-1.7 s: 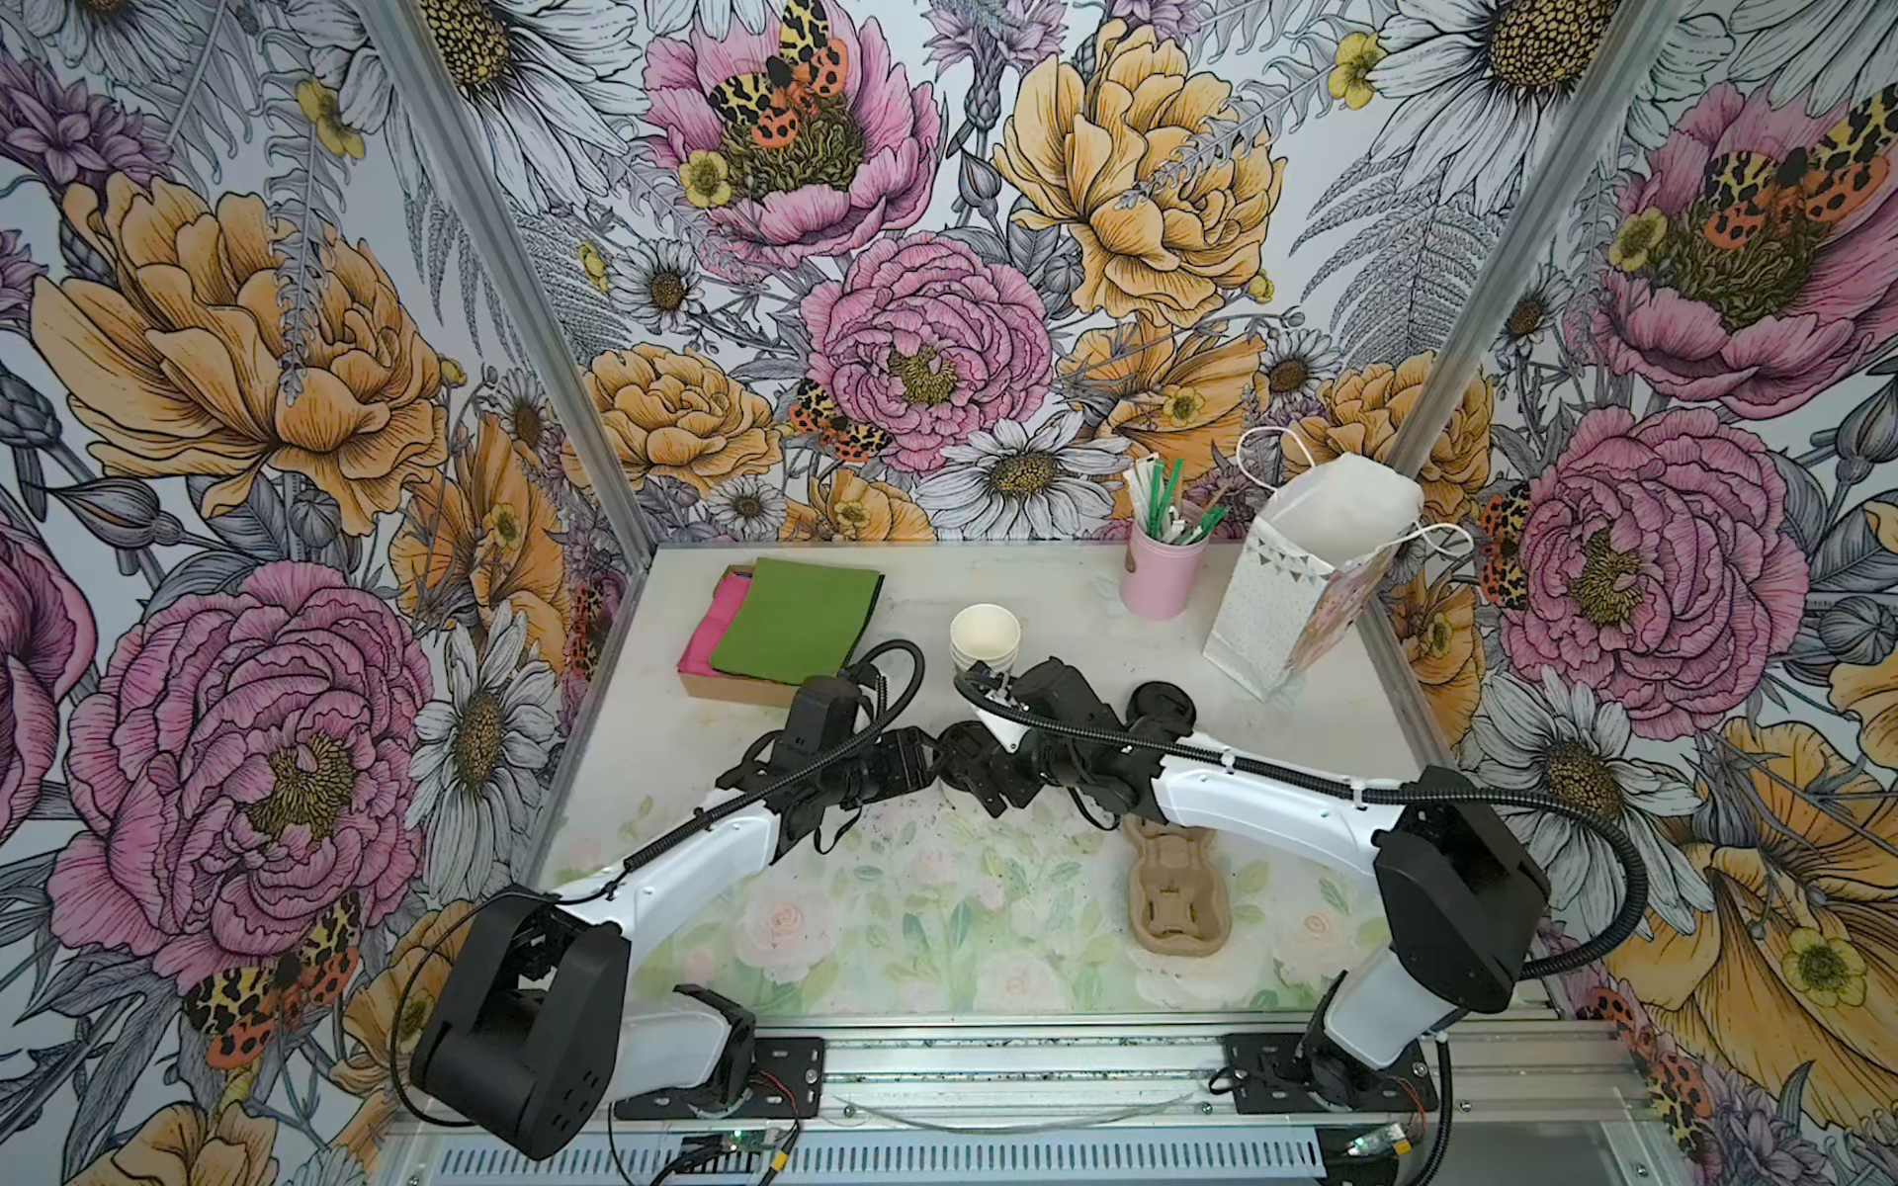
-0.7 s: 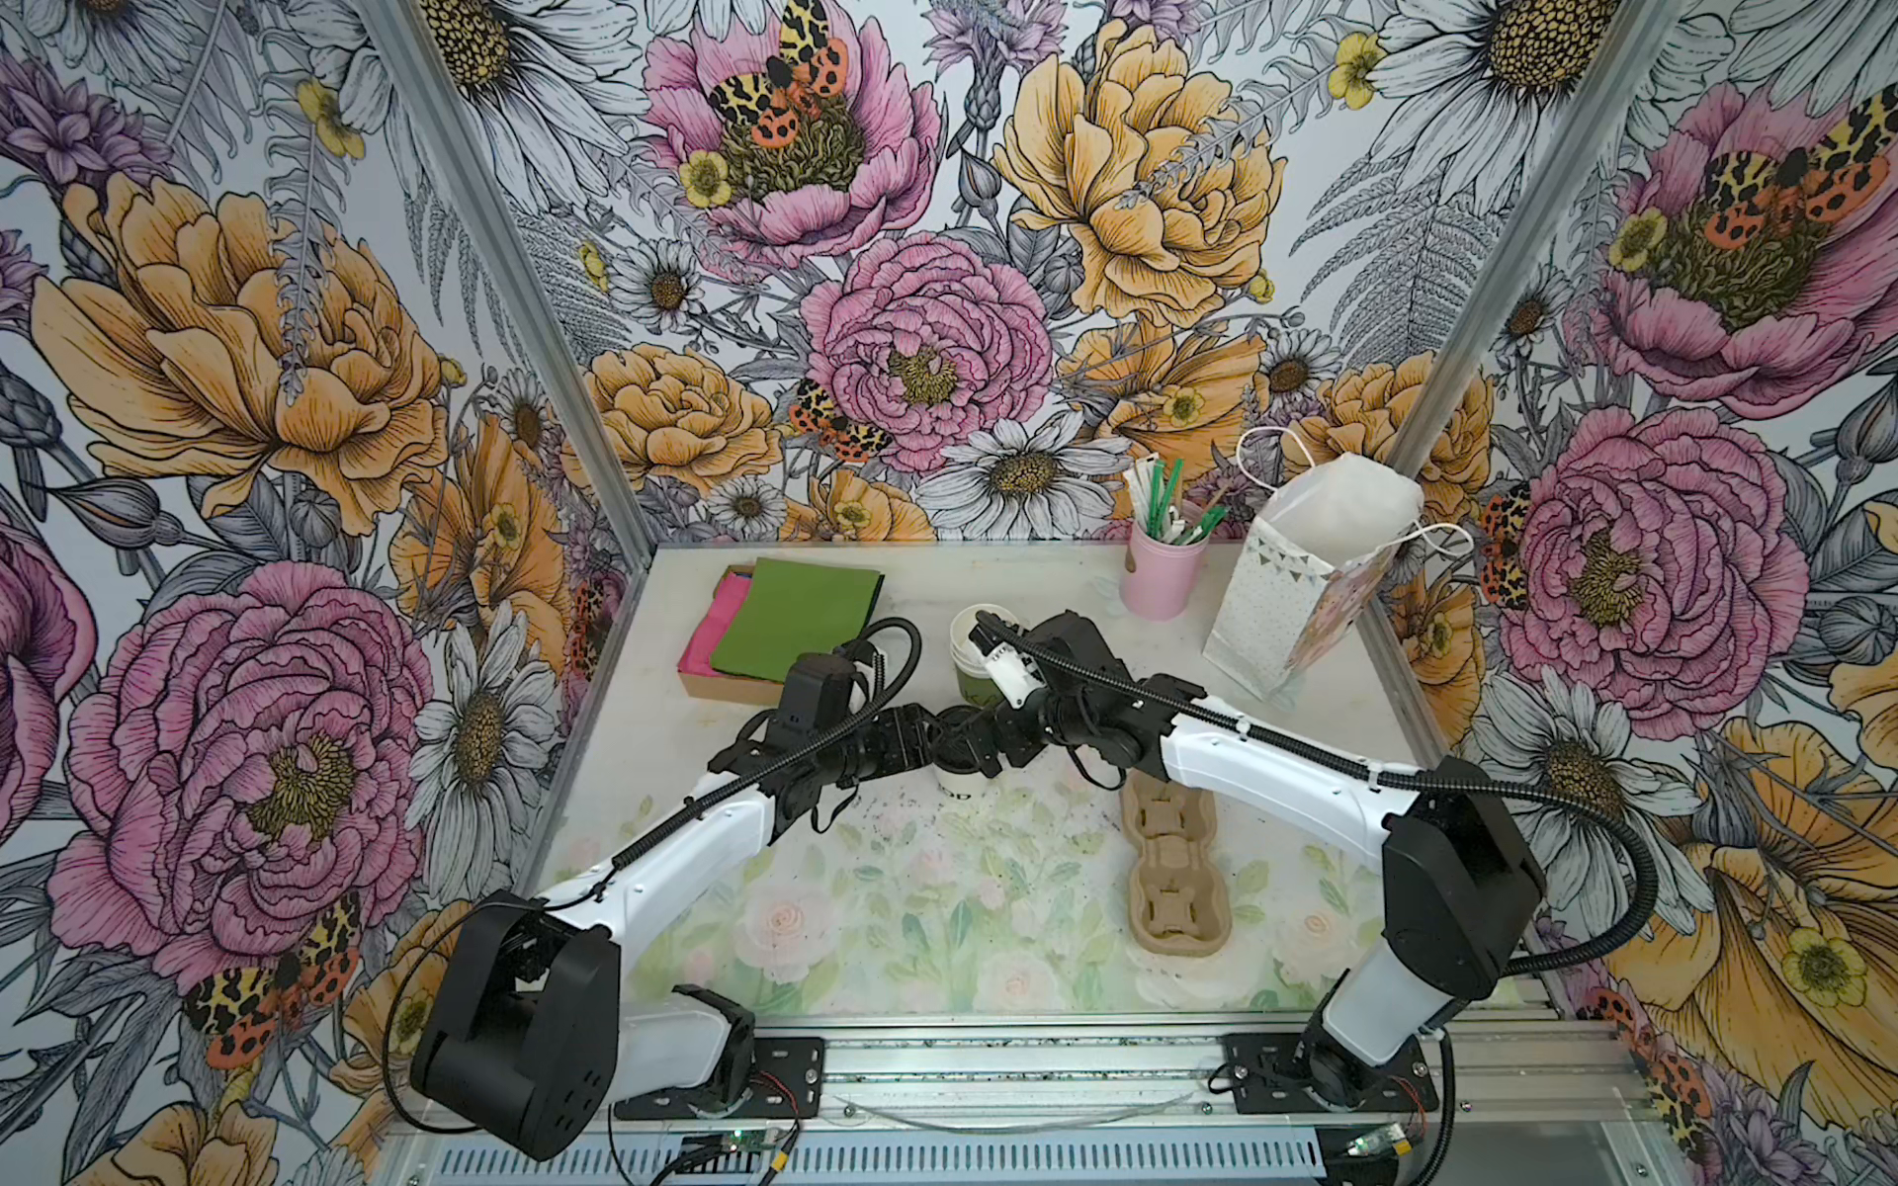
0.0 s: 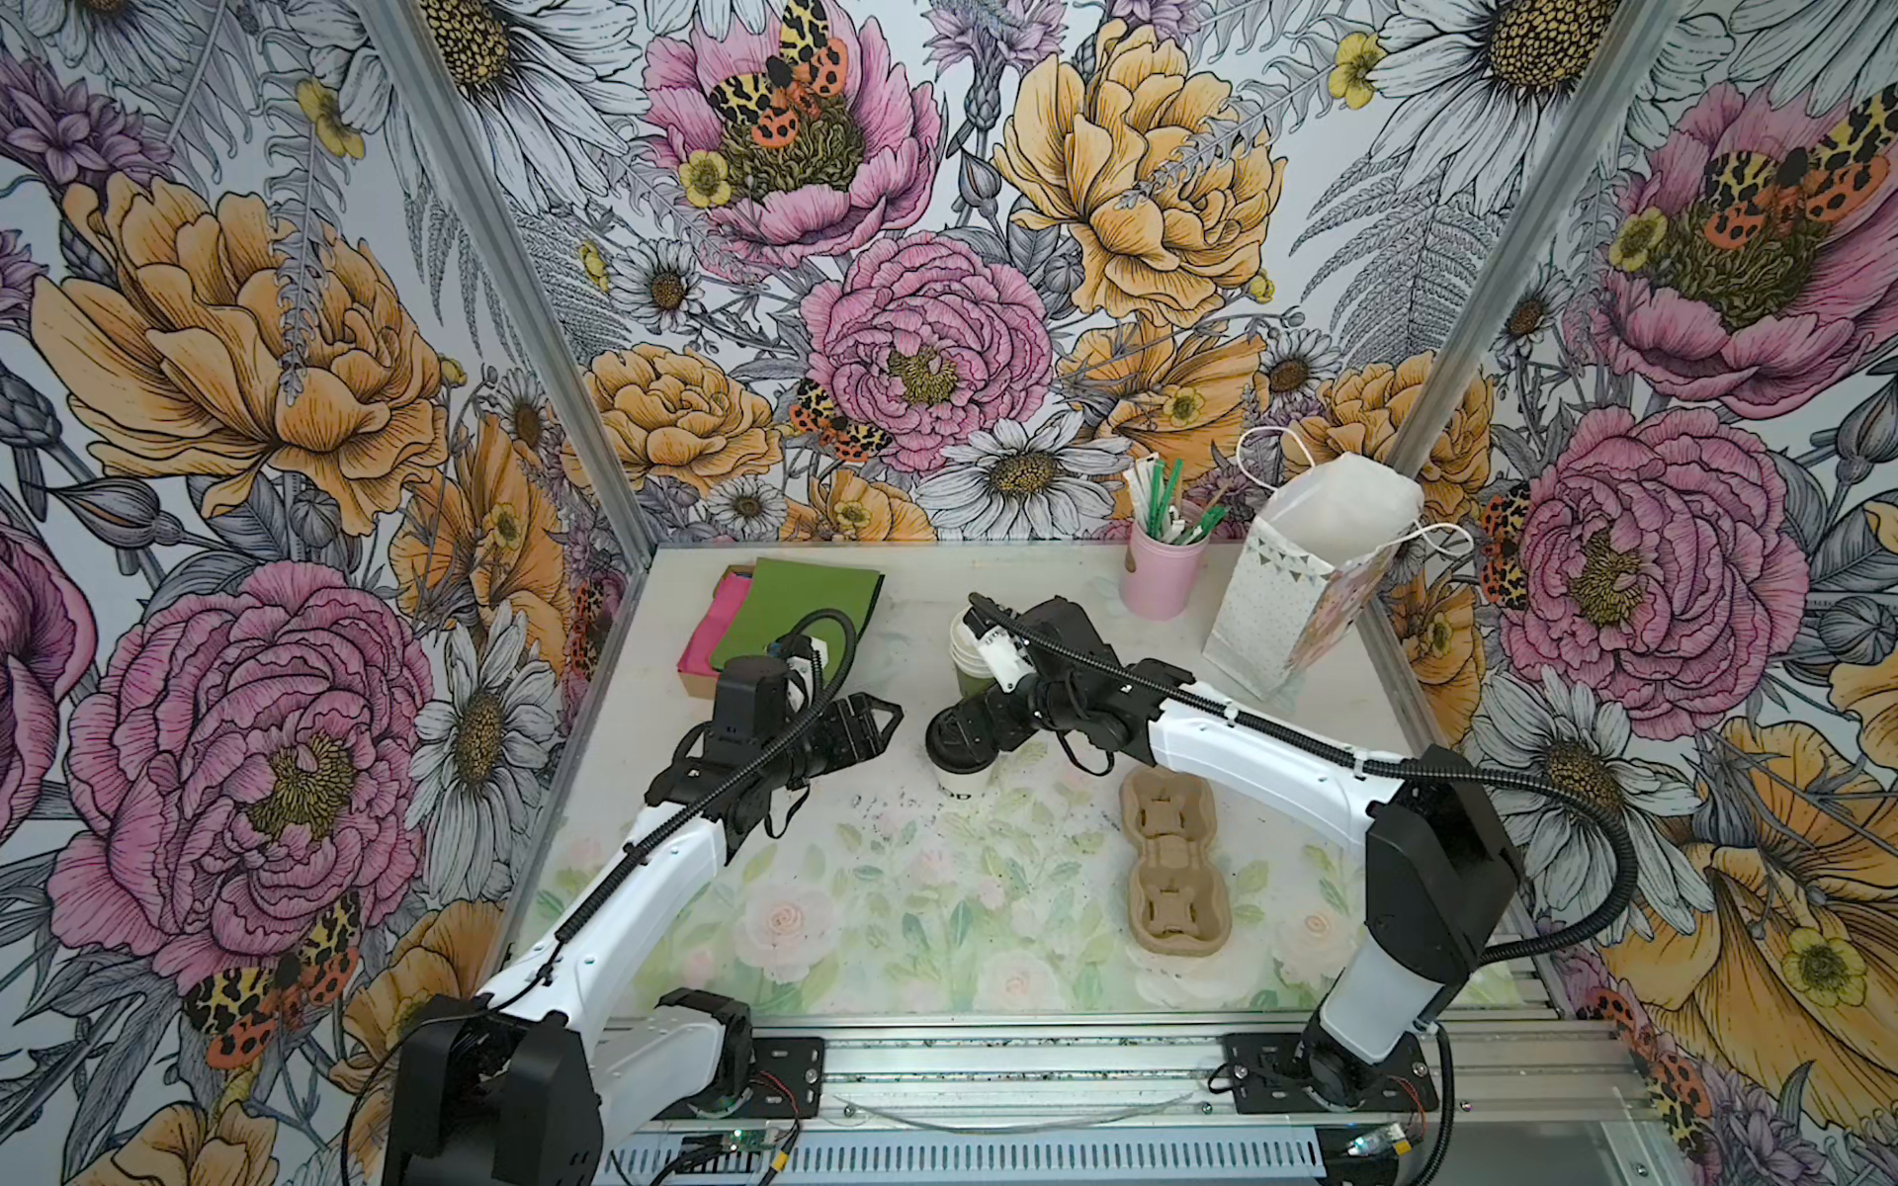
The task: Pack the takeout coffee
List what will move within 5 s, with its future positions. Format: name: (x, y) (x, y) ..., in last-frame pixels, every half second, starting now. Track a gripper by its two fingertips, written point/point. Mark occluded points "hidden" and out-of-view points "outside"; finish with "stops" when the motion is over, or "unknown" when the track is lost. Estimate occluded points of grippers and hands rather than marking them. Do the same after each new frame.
robot's left gripper: (858, 729)/(900, 714) (907, 781)/(939, 767) (916, 771)/(945, 758) (920, 775)/(948, 762) (920, 778)/(948, 765) (923, 773)/(949, 762) (902, 819)/(930, 805) (873, 720)/(904, 704) (885, 738)/(915, 722) (892, 756)/(920, 741) (896, 757)/(925, 744)

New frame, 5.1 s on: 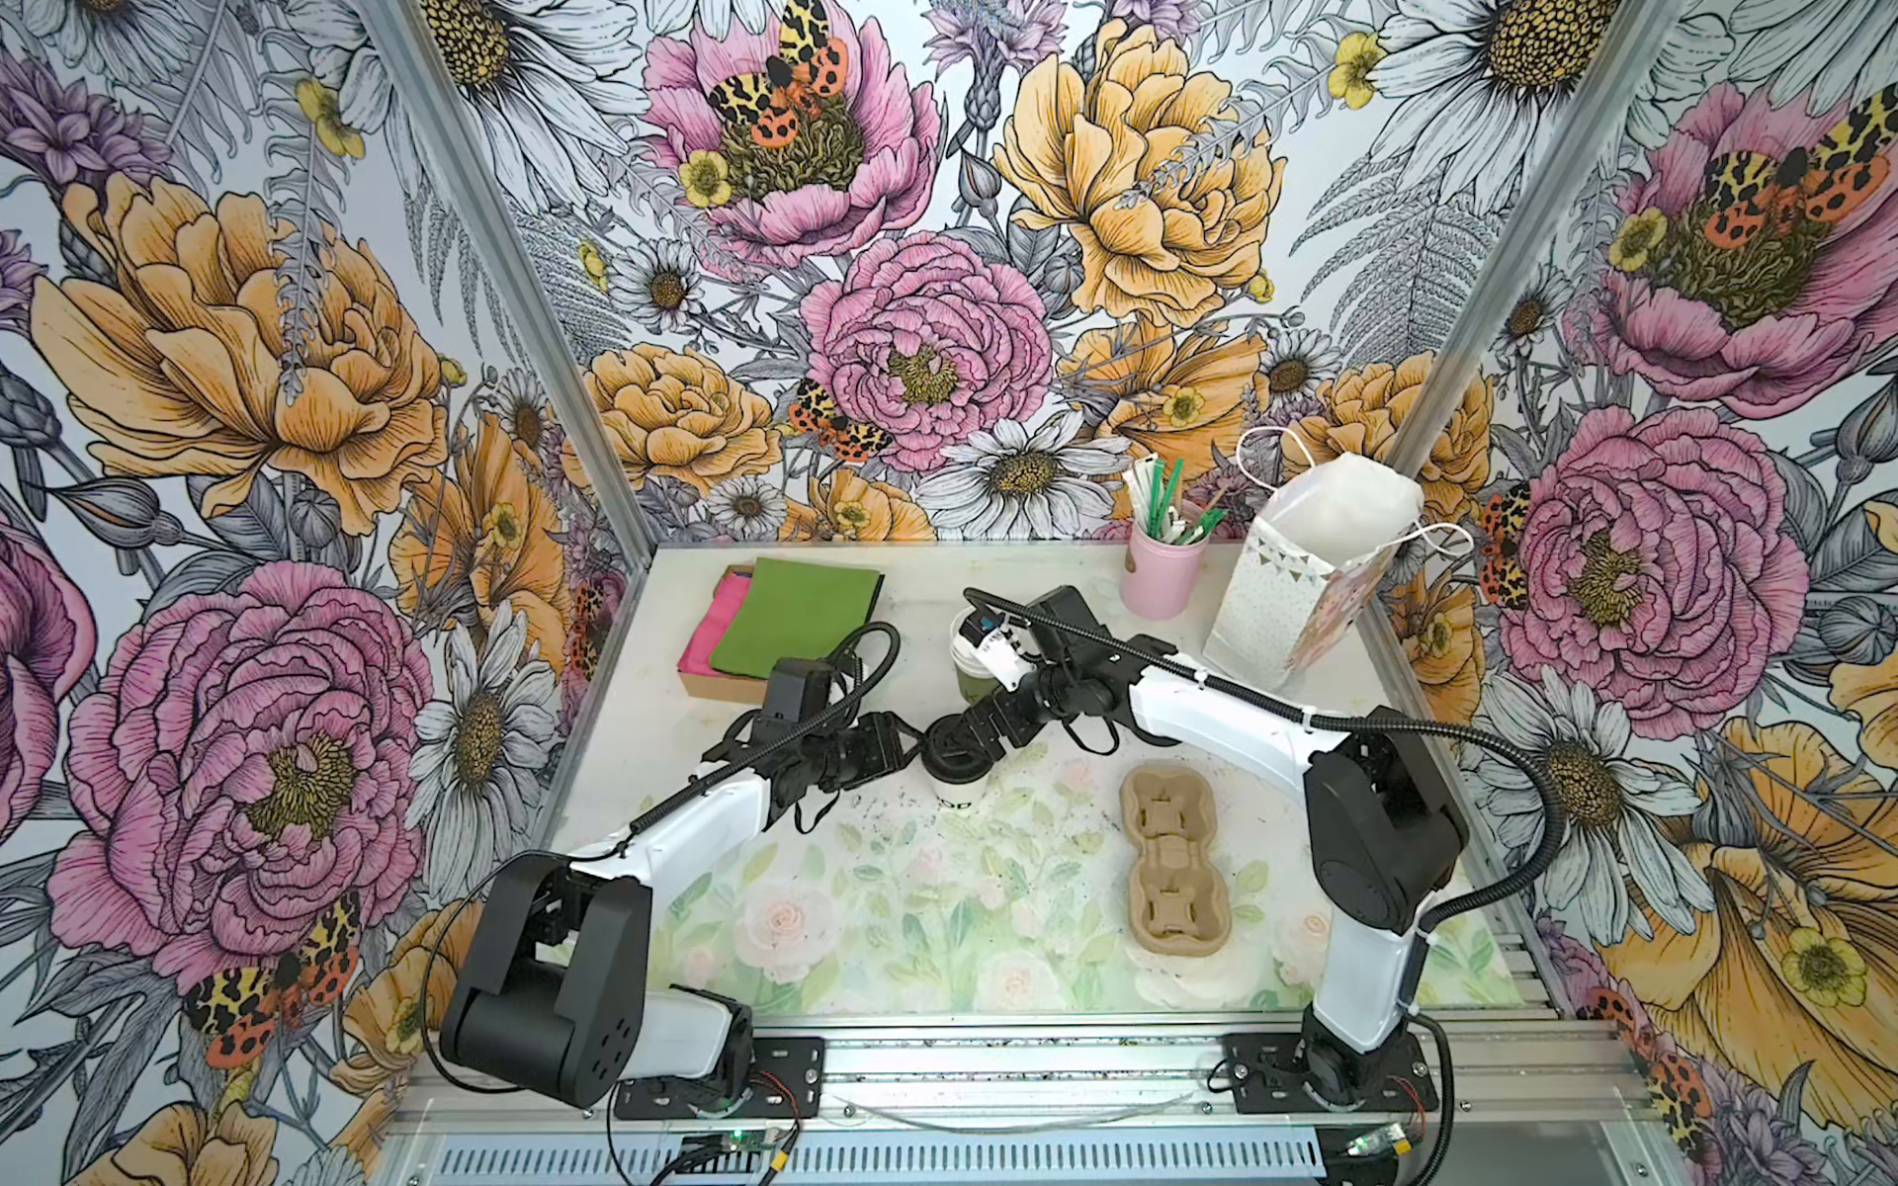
robot's left gripper: (896, 755)/(926, 743) (894, 753)/(926, 743) (895, 752)/(928, 743) (885, 715)/(927, 706) (881, 708)/(928, 700) (869, 700)/(920, 692) (817, 706)/(879, 688) (789, 718)/(852, 700) (799, 702)/(860, 686) stops
robot's right gripper: (952, 742)/(995, 703) (953, 743)/(996, 704) (954, 743)/(996, 704) (953, 743)/(995, 704) (957, 739)/(1004, 697) (959, 704)/(1012, 661) (942, 732)/(996, 678) (935, 747)/(990, 695) (938, 767)/(992, 717) stops

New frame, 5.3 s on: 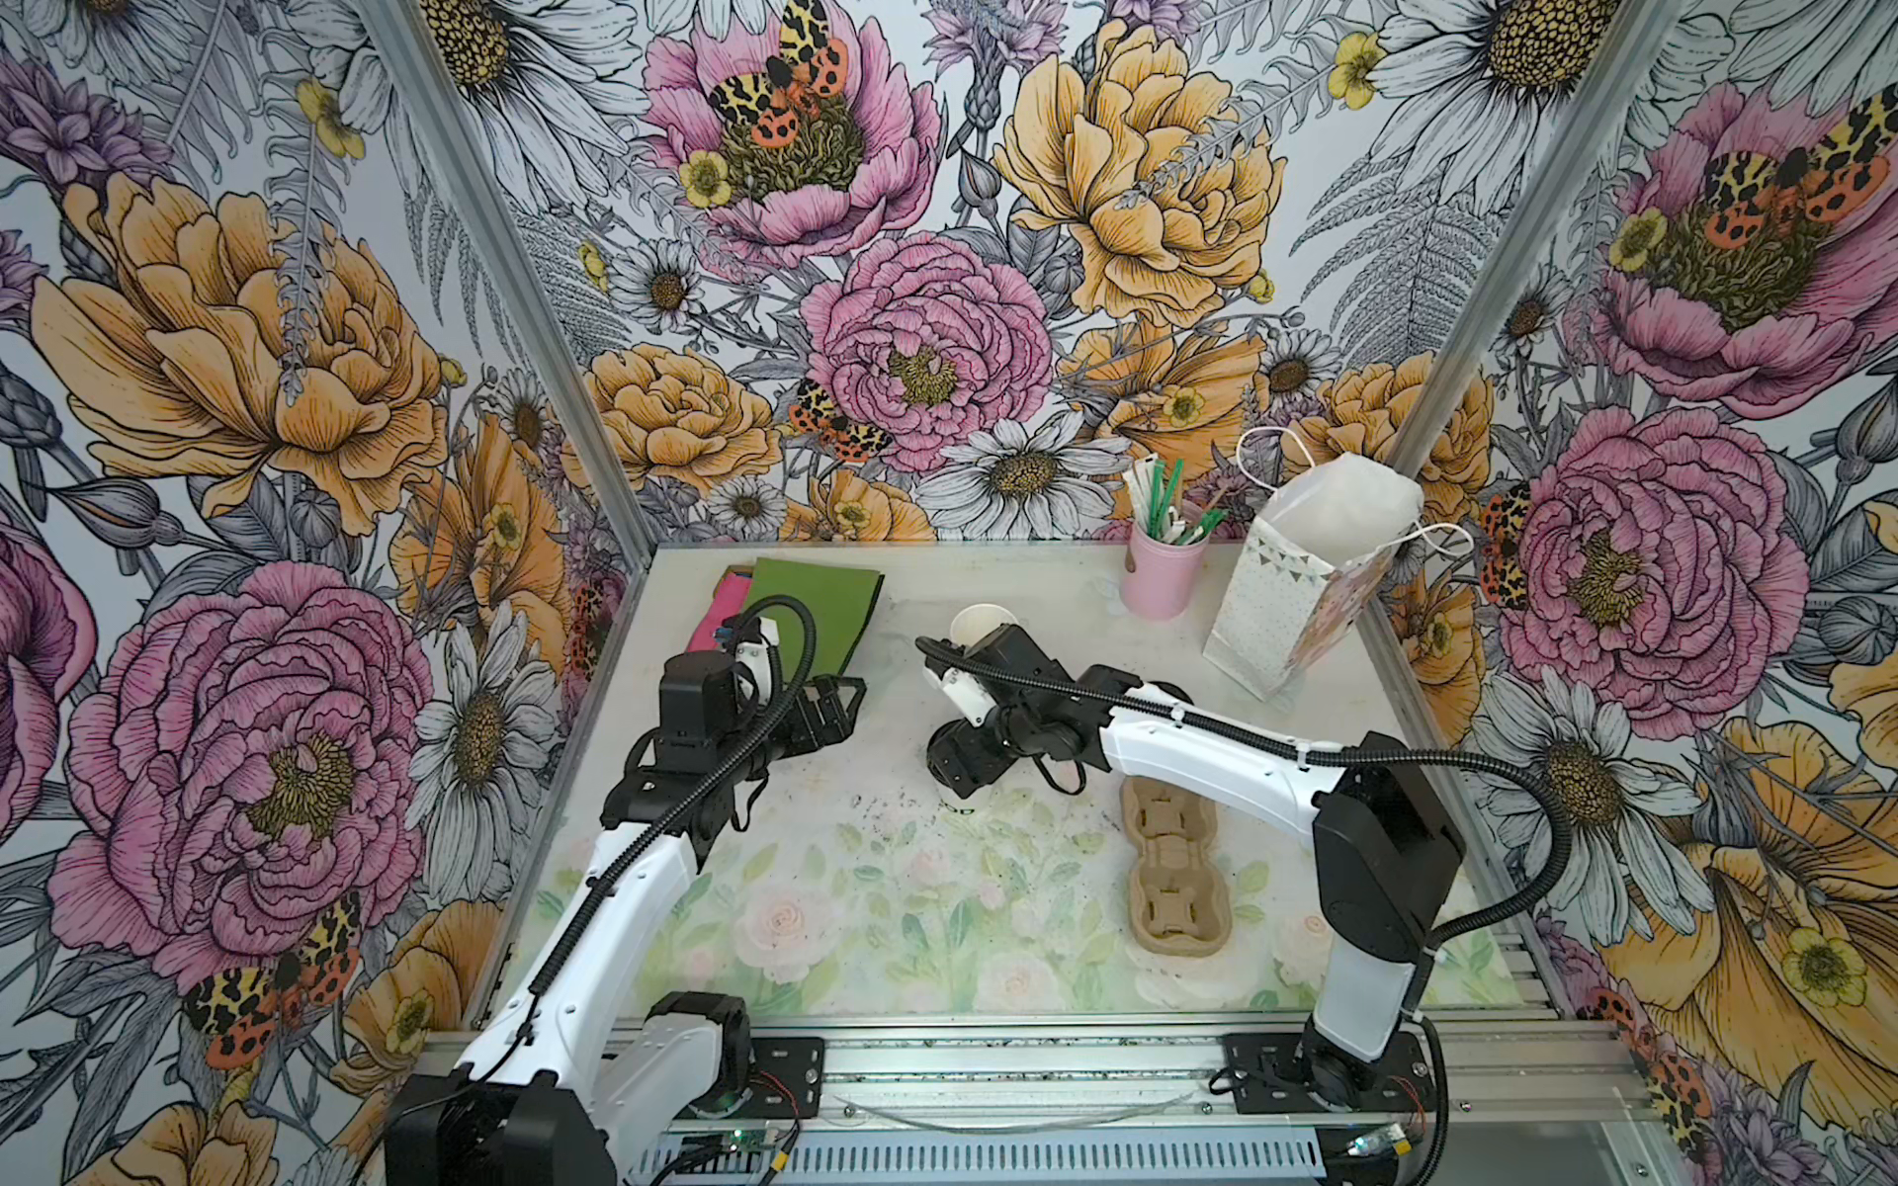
white coffee cup with black lid: (961, 771) (961, 771) (961, 771) (974, 760) (1008, 732) (1071, 679) stops
robot's left gripper: (800, 702)/(862, 686) (800, 702)/(862, 686) (801, 703)/(862, 687) (801, 704)/(863, 688) (802, 706)/(863, 689) (802, 706)/(864, 689) (803, 706)/(864, 689) (803, 706)/(864, 689) (805, 705)/(867, 689) (831, 685)/(892, 680) (842, 685)/(903, 682)
robot's right gripper: (931, 768)/(986, 720) (931, 770)/(985, 721) (933, 786)/(986, 737) (937, 786)/(987, 740) (983, 745)/(1036, 710) (1040, 683)/(1097, 661) (1045, 676)/(1107, 653) (1050, 648)/(1115, 625) (1126, 552)/(1204, 534) (1305, 497)/(1390, 509) (1383, 512)/(1451, 540)

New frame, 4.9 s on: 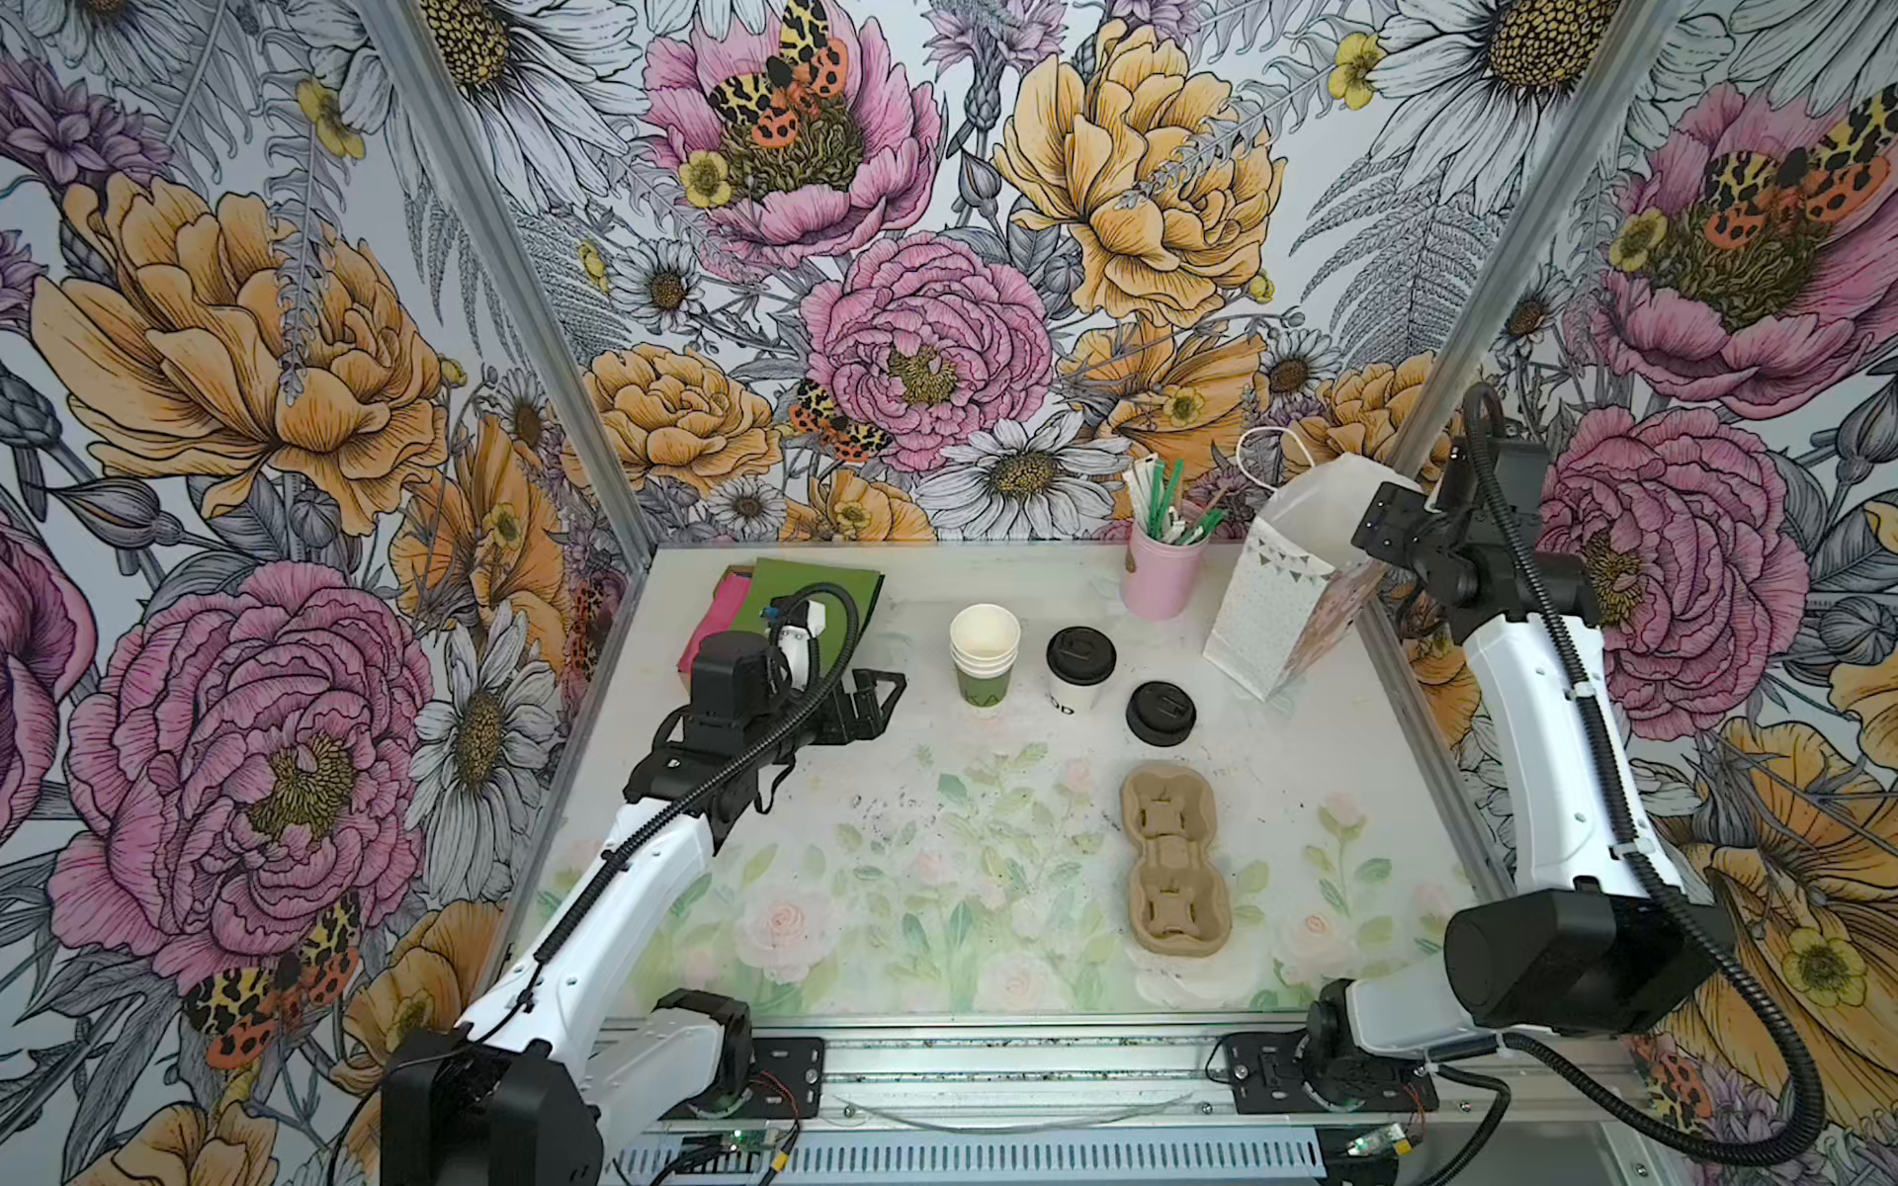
white paper gift bag: (1308, 572) (1308, 572) (1313, 573) (1320, 575) (1376, 507) (1222, 548) (1068, 588) (914, 629) (912, 676) (907, 722) (900, 740)
robot's left gripper: (841, 685)/(902, 681) (843, 685)/(904, 682) (842, 685)/(904, 683) (842, 685)/(904, 683) (842, 685)/(904, 682) (835, 678)/(899, 677) (809, 671)/(876, 668) (730, 684)/(800, 658) (659, 708)/(733, 666) (649, 633)/(722, 600) (737, 616)/(795, 606)
robot's right gripper: (1377, 509)/(1451, 536) (1365, 533)/(1414, 560) (1371, 543)/(1395, 559) (1381, 545)/(1383, 547) (1438, 478)/(1441, 480) (1259, 458)/(1261, 459) (1090, 490)/(1092, 490) (991, 579)/(992, 580) (979, 625)/(981, 626) (972, 660)/(973, 660) (958, 675)/(971, 681)

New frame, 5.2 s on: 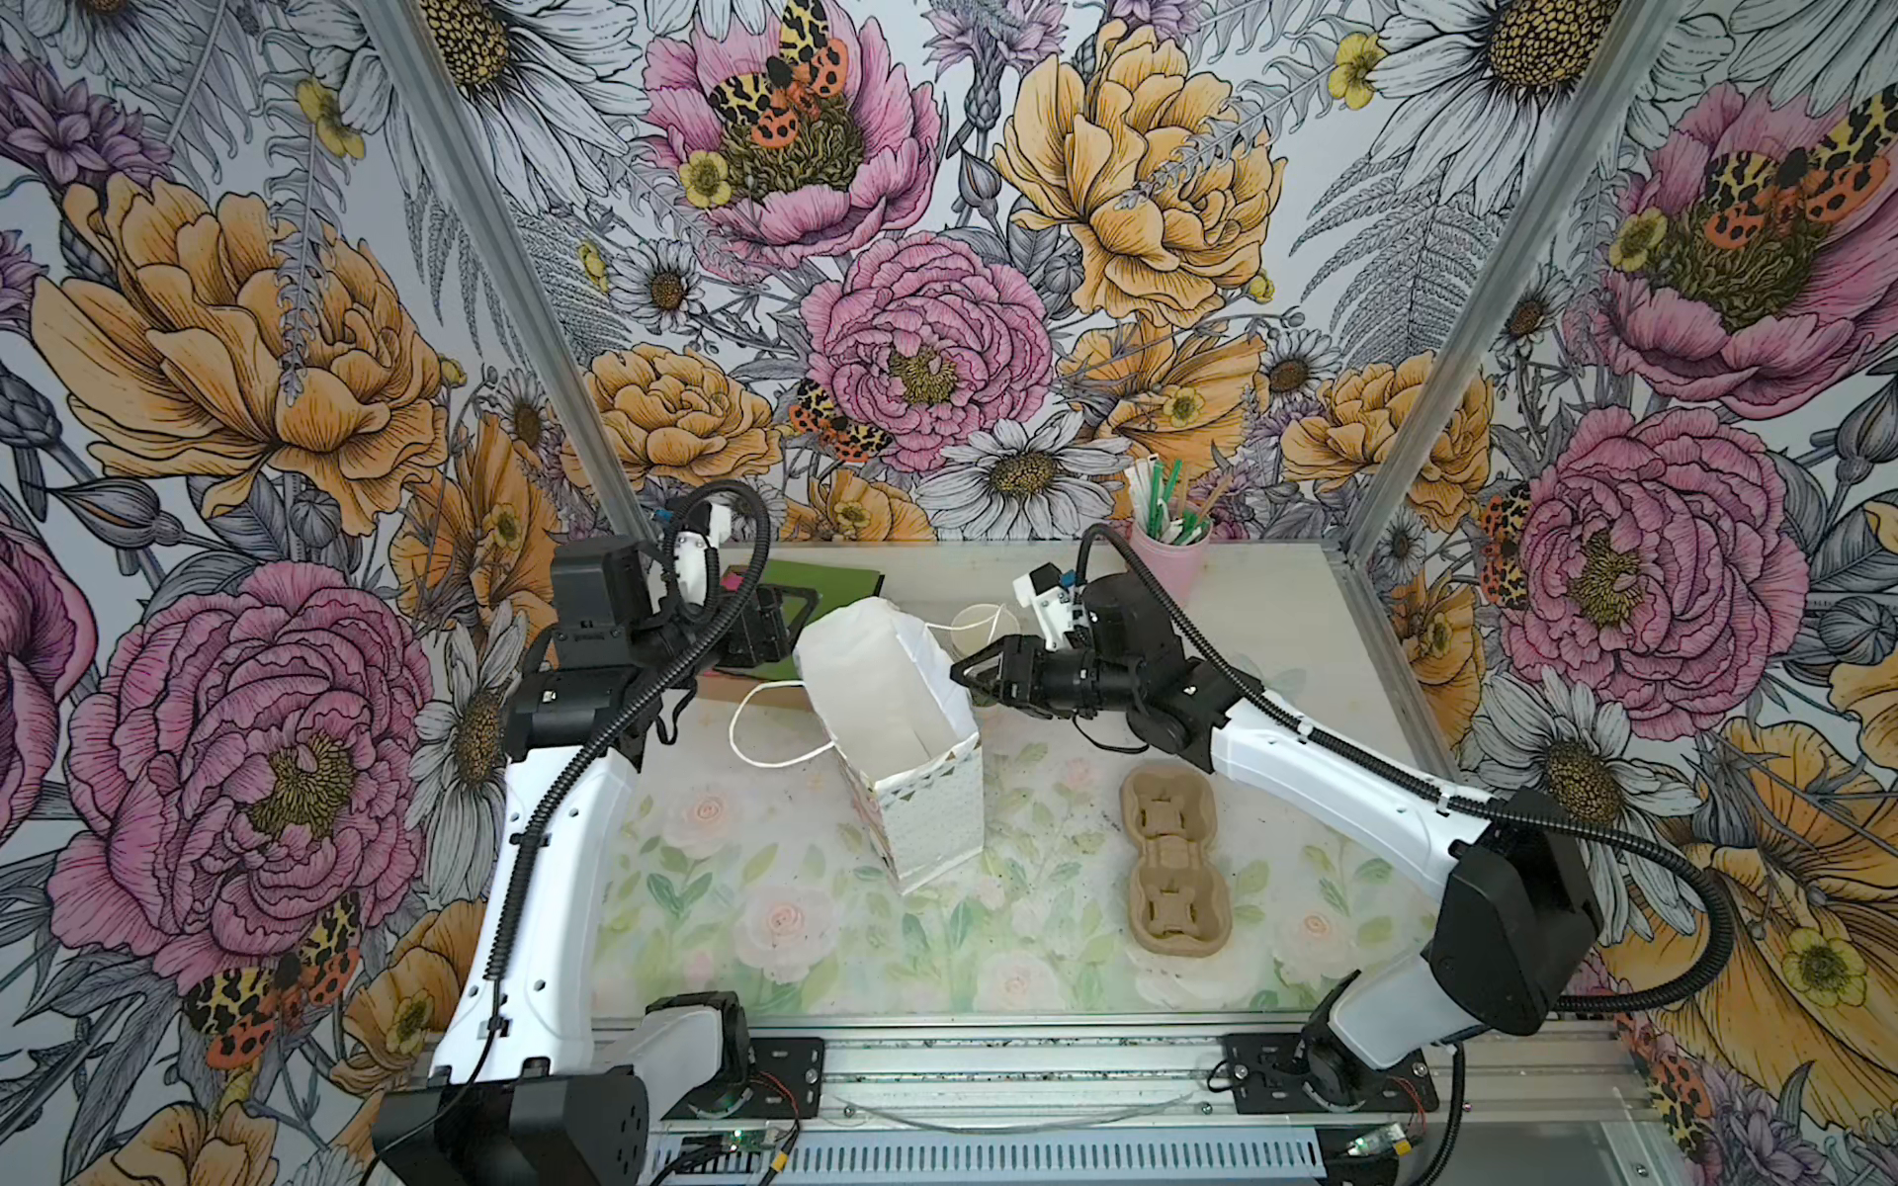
robot's left gripper: (758, 599)/(814, 597) (787, 589)/(832, 595) (817, 603)/(846, 610) (827, 617)/(837, 620) (818, 620)/(819, 621) (816, 640)/(821, 640) stops
robot's right gripper: (952, 672)/(976, 682) (968, 635)/(1008, 639) (1080, 643)/(1142, 646) (1121, 725)/(1187, 729) (1129, 745)/(1194, 750) (1139, 774)/(1193, 779) (1153, 823)/(1203, 828) (1157, 836)/(1202, 840) (1154, 846)/(1189, 849) stops

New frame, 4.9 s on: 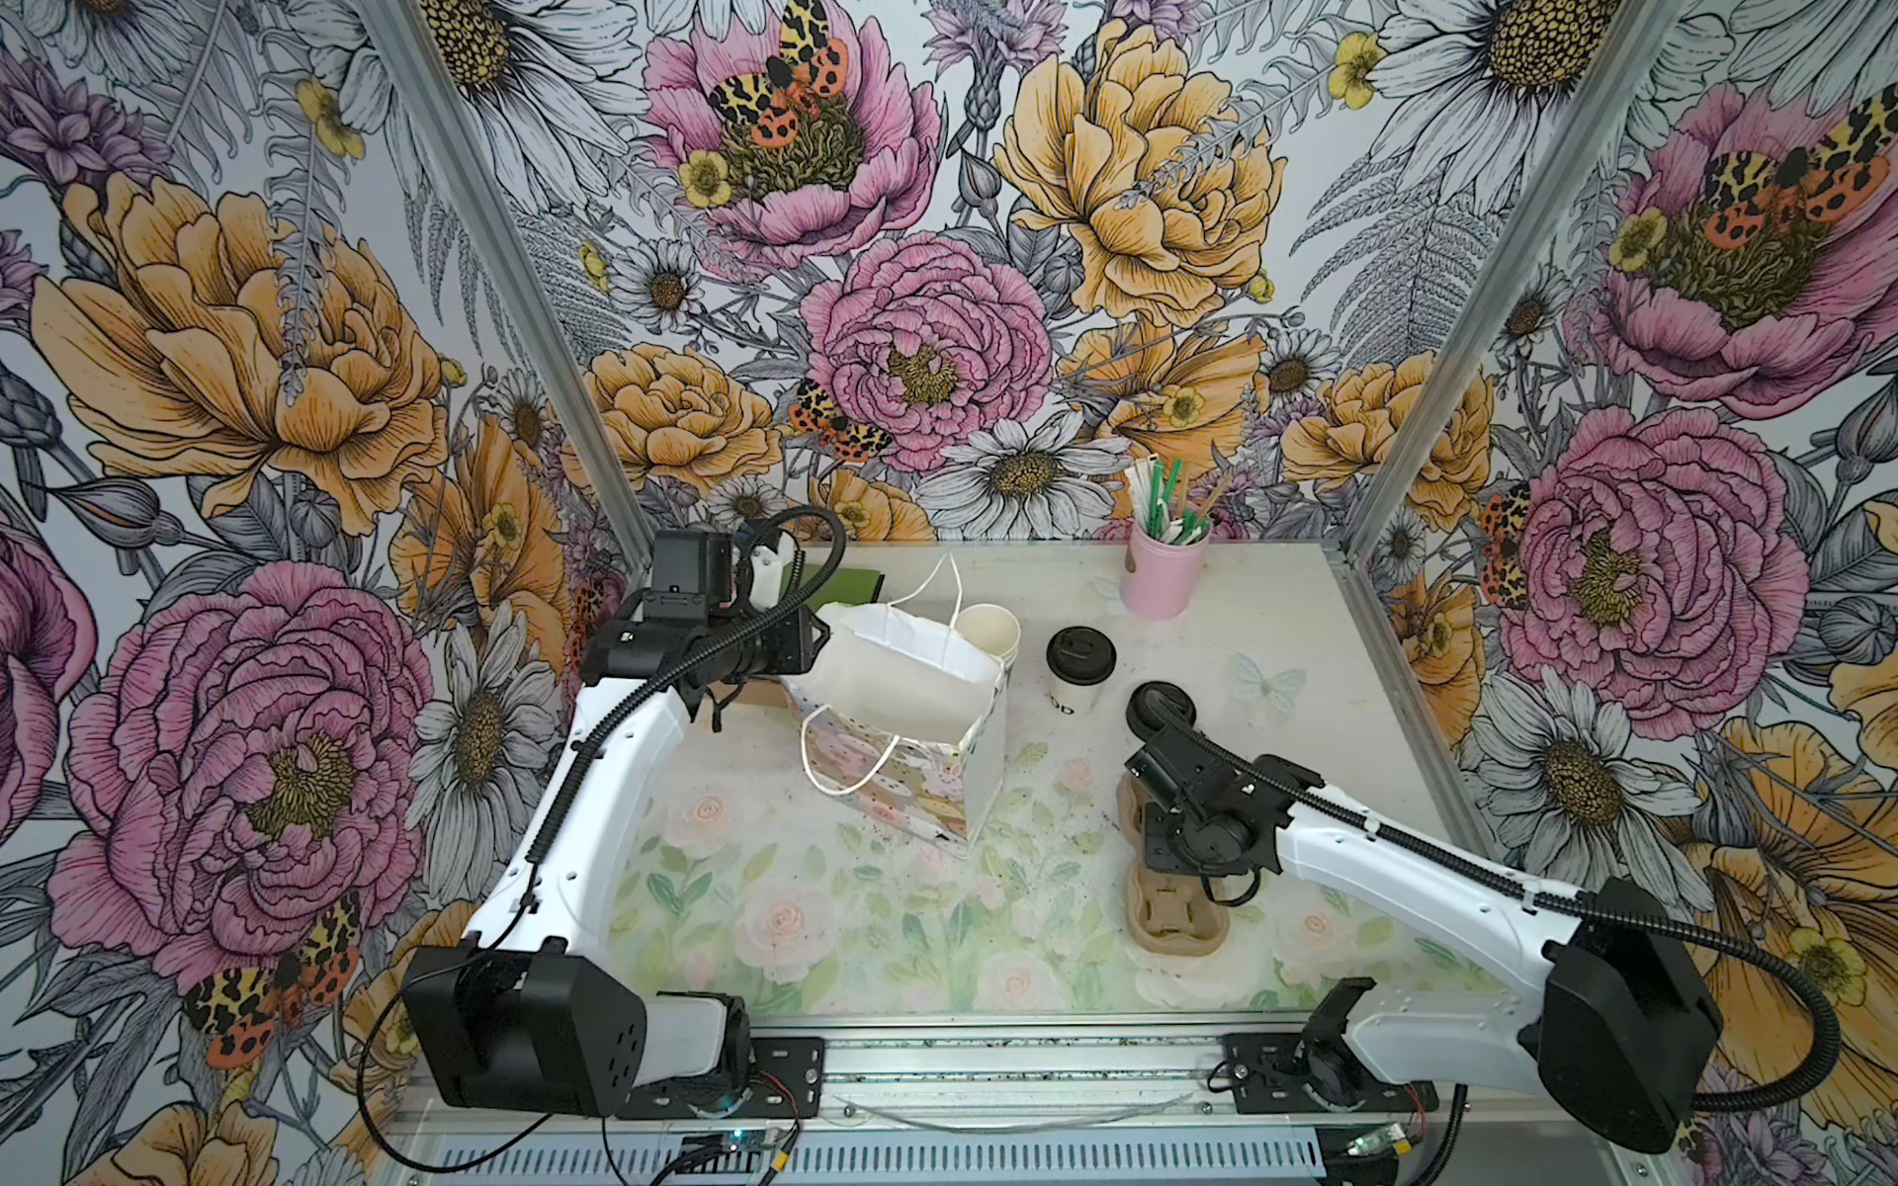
brown cardboard cup carrier: (1171, 860) (1174, 860) (1180, 851) (1188, 834) (1192, 824) stops
robot's left gripper: (803, 633)/(827, 633) (803, 635)/(827, 634) (798, 625)/(827, 625) (786, 598)/(827, 599) (803, 591)/(853, 598) (915, 594)/(967, 613) (995, 642)/(1045, 661) stops
robot's right gripper: (1157, 849)/(1183, 851) (1161, 849)/(1187, 851) (1167, 843)/(1193, 845) (1183, 830)/(1208, 830) (1166, 809)/(1212, 808) (1159, 770)/(1200, 769) (1141, 793)/(1169, 791) stops

